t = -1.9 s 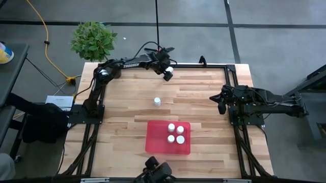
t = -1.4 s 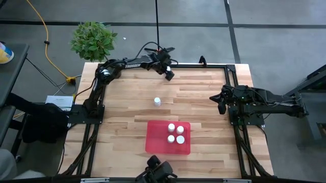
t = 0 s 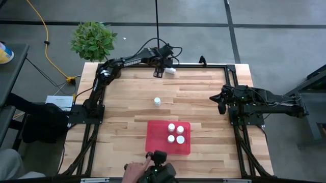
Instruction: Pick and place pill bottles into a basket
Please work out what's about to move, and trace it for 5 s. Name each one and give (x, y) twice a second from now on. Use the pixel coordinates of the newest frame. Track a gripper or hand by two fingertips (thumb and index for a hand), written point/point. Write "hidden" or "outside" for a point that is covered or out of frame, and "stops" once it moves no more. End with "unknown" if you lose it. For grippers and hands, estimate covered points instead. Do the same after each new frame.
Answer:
white pill bottle: (170, 71) (170, 70) (170, 70) (170, 70) (169, 70) (169, 69) (168, 69) (170, 68) (175, 69) (180, 79) (182, 88)
human hand: (144, 169)/(150, 156) (149, 165)/(156, 154) (151, 166)/(157, 155) (152, 167)/(158, 156) (153, 166)/(158, 155) (152, 166)/(156, 155) (150, 168)/(153, 157) (150, 170)/(154, 160) (151, 172)/(156, 162) outside outside
robot's left gripper: (164, 61)/(163, 69) (169, 59)/(167, 66) (170, 65)/(168, 72) (170, 66)/(169, 73) (172, 66)/(170, 74) (169, 67)/(168, 74) (166, 69)/(166, 75) (166, 70)/(166, 75) (176, 69)/(177, 73) (179, 79)/(178, 82) (182, 87)/(181, 91)
robot's right gripper: (209, 98)/(209, 98) (209, 98)/(209, 98) (209, 98)/(209, 98) (209, 98)/(209, 98) (209, 98)/(209, 98) (209, 98)/(209, 98) (209, 98)/(209, 98) (209, 98)/(209, 98) (209, 98)/(209, 98) (206, 94)/(206, 94) (199, 88)/(200, 85)

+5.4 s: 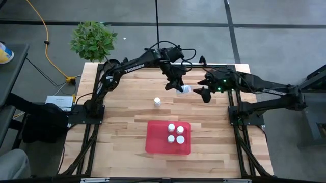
white pill bottle: (183, 89) (183, 89) (183, 90) (184, 90) (185, 89) (185, 89) (185, 89) (185, 90) (186, 92) (185, 94) (175, 99)
robot's left gripper: (184, 88)/(182, 92) (183, 87)/(182, 91) (184, 88)/(182, 92) (184, 89)/(183, 93) (185, 88)/(183, 92) (184, 88)/(183, 92) (185, 88)/(183, 93) (185, 87)/(183, 93) (185, 86)/(183, 92) (175, 57)/(174, 64) (155, 35)/(156, 43)
robot's right gripper: (193, 90)/(197, 83) (187, 91)/(191, 84) (183, 91)/(187, 84) (184, 92)/(187, 85) (184, 92)/(187, 86) (184, 92)/(186, 88) (184, 92)/(186, 88) (185, 92)/(186, 88) (187, 95)/(188, 91) (187, 98)/(188, 94) (180, 100)/(181, 96)

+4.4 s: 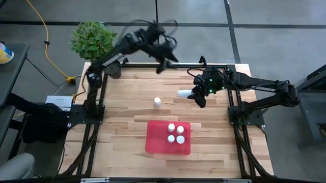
white pill bottle: (186, 94) (176, 98) (166, 103) (166, 114) (163, 123) (162, 136) (165, 140) (167, 142) (169, 144) stops
robot's left gripper: (177, 62)/(177, 69) (157, 35)/(158, 44) (147, 38)/(148, 47) (129, 34)/(132, 43) (127, 38)/(130, 47) stops
robot's right gripper: (187, 97)/(188, 93) (182, 101)/(183, 97) (171, 105)/(171, 101) (172, 116)/(172, 111) (166, 123)/(167, 118) (167, 138)/(168, 134) (169, 144)/(171, 139) (175, 148)/(177, 143) (177, 149)/(179, 144) (178, 151)/(180, 146) (178, 152)/(180, 147)

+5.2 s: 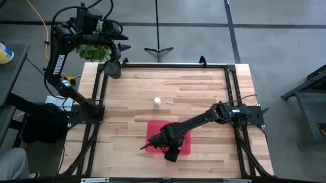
robot's left gripper: (128, 39)/(131, 47) (128, 39)/(131, 48) (128, 39)/(131, 48) (128, 39)/(131, 48) (128, 39)/(131, 48) (128, 39)/(131, 48) (128, 40)/(131, 48) (128, 40)/(131, 49) (132, 46)/(134, 54) (143, 54)/(144, 61) (152, 69)/(153, 74)
robot's right gripper: (178, 152)/(179, 147) (177, 149)/(179, 144) (176, 147)/(178, 141) (177, 148)/(180, 140) (173, 148)/(176, 140) (165, 140)/(167, 132) (163, 125)/(165, 117) (181, 93)/(184, 84) (213, 77)/(217, 68) (225, 84)/(228, 77) (231, 87)/(232, 81)

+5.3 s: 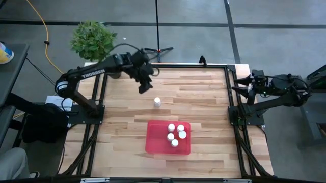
robot's left gripper: (151, 81)/(153, 87) (156, 90)/(156, 97) (157, 93)/(157, 100) (155, 91)/(156, 101) (157, 92)/(158, 103) (157, 93)/(158, 105) (157, 96)/(159, 107) (158, 96)/(160, 107) (159, 97)/(160, 108) (159, 97)/(160, 108) (159, 100)/(160, 106)

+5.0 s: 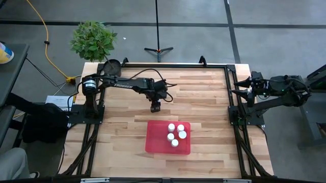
small white pill bottle: (157, 102) (157, 101) (157, 101) (158, 99) (159, 100) (159, 112) (159, 118) (159, 124) (158, 129) stops
robot's left gripper: (159, 100)/(160, 106) (159, 100)/(159, 106) (157, 101)/(158, 107) (158, 99)/(159, 105) (161, 99)/(161, 105) (160, 113)/(159, 119) (161, 121)/(160, 128) (164, 120)/(163, 128) (159, 122)/(159, 130) (159, 125)/(159, 132) (160, 127)/(160, 134)

